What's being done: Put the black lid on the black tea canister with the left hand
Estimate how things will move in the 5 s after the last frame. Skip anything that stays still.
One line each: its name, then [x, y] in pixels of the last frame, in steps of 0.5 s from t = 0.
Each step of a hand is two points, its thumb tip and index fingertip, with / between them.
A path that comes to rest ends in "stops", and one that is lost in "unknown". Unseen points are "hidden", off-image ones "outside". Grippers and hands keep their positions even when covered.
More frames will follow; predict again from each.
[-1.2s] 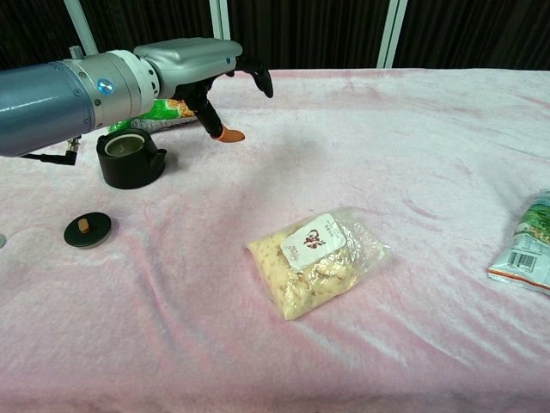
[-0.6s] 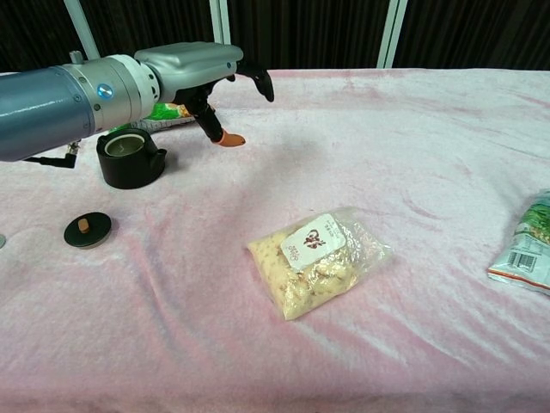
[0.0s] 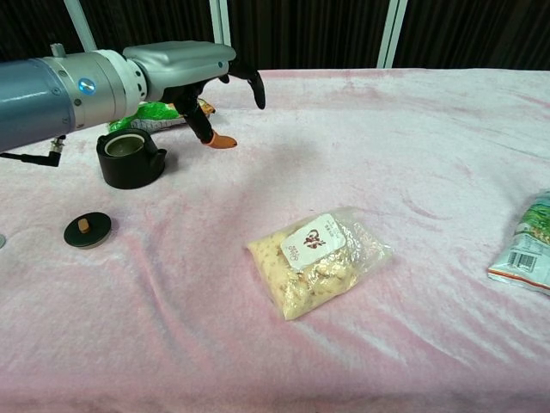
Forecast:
black lid with wooden knob: [88, 230] [88, 230] [88, 230] [88, 230] [88, 230] [86, 230] [82, 225] [76, 192] [92, 130] [109, 119] [118, 135]
five-fingered robot hand: [235, 144]/[262, 108] [106, 172]/[139, 146] [42, 204]/[74, 186] [54, 221]/[81, 205] [67, 227]/[87, 215] [75, 230]/[87, 222] [71, 222]/[81, 215] [66, 190]/[75, 183] [82, 128]/[90, 120] [100, 117]/[107, 110] [110, 133]/[115, 127]

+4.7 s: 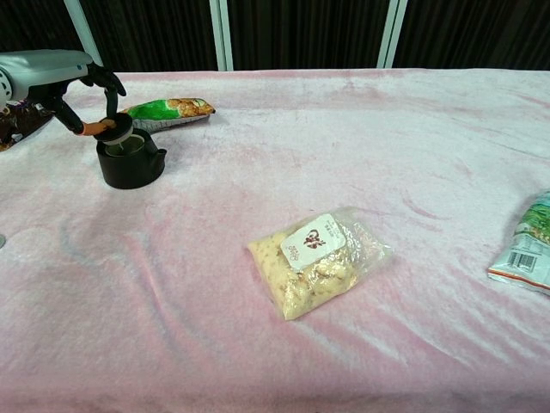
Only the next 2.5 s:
black lid with wooden knob: [113, 128] [120, 140] [126, 141] stops
five-fingered robot hand: [105, 127]/[111, 120] [113, 138]/[119, 132] [120, 139]/[124, 133] [120, 140]/[124, 134] [119, 134]/[126, 117] [119, 103]/[137, 43]

